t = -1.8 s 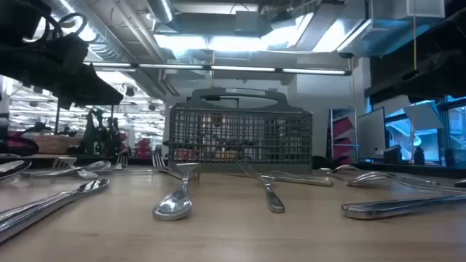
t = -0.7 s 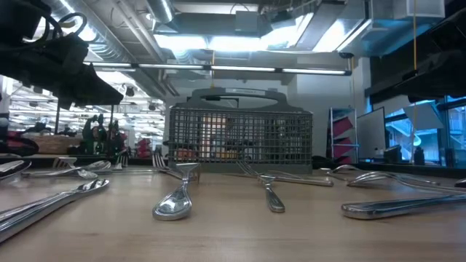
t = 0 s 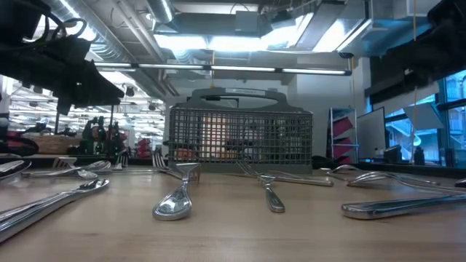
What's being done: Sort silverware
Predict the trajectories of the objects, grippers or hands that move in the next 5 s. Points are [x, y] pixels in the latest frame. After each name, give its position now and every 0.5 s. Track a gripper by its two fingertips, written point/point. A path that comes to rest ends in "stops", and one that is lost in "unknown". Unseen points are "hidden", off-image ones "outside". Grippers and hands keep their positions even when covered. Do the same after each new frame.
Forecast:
silver fork: [121, 163] [121, 163] [121, 163] [121, 163] [121, 163] [121, 163] [120, 163] [120, 162] [118, 155] [116, 148] [133, 103]
robot's left gripper: [120, 102]/[124, 96] [121, 100]/[125, 92] [128, 48]/[130, 38] [130, 62]/[135, 55] [110, 112]/[120, 111] [115, 138]/[126, 138] [114, 157]/[125, 157] [113, 167]/[124, 167] [119, 170]/[120, 170] [123, 153]/[123, 153] [137, 108]/[138, 108]
robot's right gripper: [385, 55]/[384, 56] [376, 58]/[376, 59] [373, 62]/[373, 62] [371, 59]/[371, 60] [371, 53]/[372, 60] [371, 53]/[373, 60] [371, 56]/[373, 62] stops

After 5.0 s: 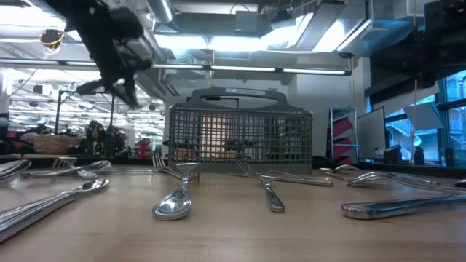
silver fork: [133, 103] [194, 57] [217, 82] [222, 107] [227, 129] [229, 133] stops
robot's left gripper: [137, 108]/[138, 108] [197, 58]/[197, 57] [221, 76]/[223, 75] [222, 89]/[224, 88] [217, 99]/[221, 97] [227, 84]/[231, 81] [235, 71]/[239, 68] [237, 69]/[240, 66] [235, 73]/[239, 70] [233, 79]/[236, 76] [232, 80]/[236, 77]
robot's right gripper: [371, 57]/[373, 63] [371, 58]/[373, 63] [371, 58]/[373, 64] [371, 60]/[373, 65] [371, 60]/[373, 65] [371, 41]/[374, 45] [363, 69]/[367, 73] [362, 134]/[368, 135] [357, 166]/[364, 167] [357, 176]/[359, 176] [355, 165]/[355, 165]

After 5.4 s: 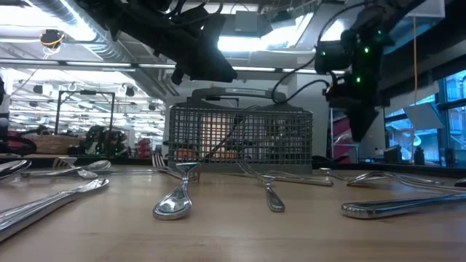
silver fork: [367, 139] [339, 97] [310, 55] [268, 63] [256, 91] [252, 110] [248, 126] [246, 131] stops
robot's left gripper: [232, 80]/[236, 77] [232, 80]/[236, 77] [232, 80]/[236, 77] [232, 80]/[236, 77] [232, 80]/[236, 77] [232, 80]/[236, 77] [231, 81]/[235, 78] [188, 82]/[193, 77] [112, 117]/[119, 114] [70, 132]/[80, 131] [67, 151]/[77, 151]
robot's right gripper: [359, 139]/[359, 138] [366, 102]/[366, 102] [299, 56]/[299, 56] [253, 52]/[253, 52] [243, 78]/[244, 78] [243, 93]/[245, 93] [247, 98]/[250, 96] [259, 84]/[262, 83] [275, 58]/[276, 58] [285, 37]/[283, 38] [293, 39]/[291, 40]

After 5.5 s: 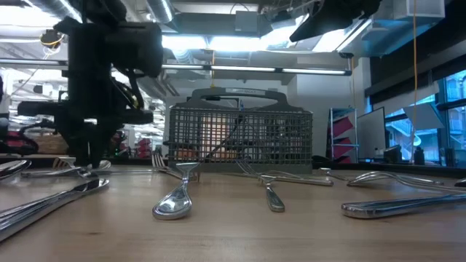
silver spoon: [70, 170] [69, 170] [68, 170] [68, 170] [75, 167] [83, 165] [76, 168] stops
robot's left gripper: [87, 167]/[96, 168] [76, 168]/[85, 170] [75, 171]/[84, 172] [76, 178]/[80, 179] [94, 165]/[95, 165] [101, 158]/[101, 158] [92, 168]/[93, 168] [91, 168]/[92, 168] [99, 165]/[100, 165] [97, 165]/[103, 167] [88, 169]/[96, 171]

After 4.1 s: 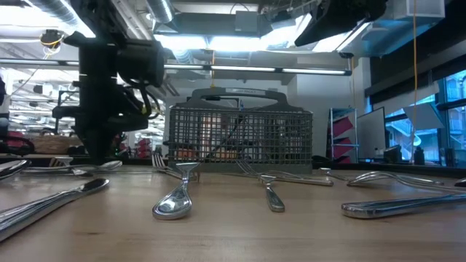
silver spoon: [78, 168] [78, 168] [76, 168] [87, 167] [141, 125] [241, 52] [249, 68] [256, 83] [257, 89] [259, 101] [264, 120]
robot's left gripper: [101, 165]/[101, 165] [93, 166]/[101, 168] [83, 173]/[90, 175] [98, 171]/[99, 171] [157, 128]/[157, 127] [244, 46]/[244, 46] [257, 77]/[258, 76] [260, 75]/[262, 74] [261, 68]/[262, 67] [265, 83]/[266, 83] [271, 96]/[275, 95]
robot's right gripper: [299, 45]/[296, 46] [300, 45]/[296, 46] [300, 45]/[296, 46] [306, 25]/[304, 28] [327, 41]/[326, 46] [314, 80]/[315, 84] [301, 108]/[302, 110] [301, 120]/[302, 121] stops

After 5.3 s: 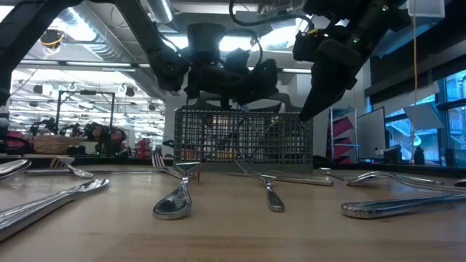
silver fork: [282, 175] [282, 175] [282, 175] [282, 175] [281, 165] [258, 115] [220, 43] [218, 83] [223, 115] [228, 135] [229, 136]
robot's left gripper: [269, 93]/[277, 89] [254, 59]/[262, 53] [186, 45]/[193, 36] [159, 77]/[167, 68] [151, 88]/[159, 80] [151, 87]/[160, 79] [152, 87]/[161, 79] [152, 87]/[161, 79] [150, 89]/[159, 80] [107, 119]/[122, 110] [67, 137]/[87, 132]
robot's right gripper: [302, 119]/[302, 121] [287, 119]/[289, 121] [272, 157]/[275, 159] [271, 175]/[275, 175] [275, 174]/[276, 174] [250, 114]/[251, 114] [215, 43]/[216, 43] [210, 80]/[210, 80] [209, 93]/[212, 93] [209, 63]/[213, 64] [225, 18]/[229, 20]

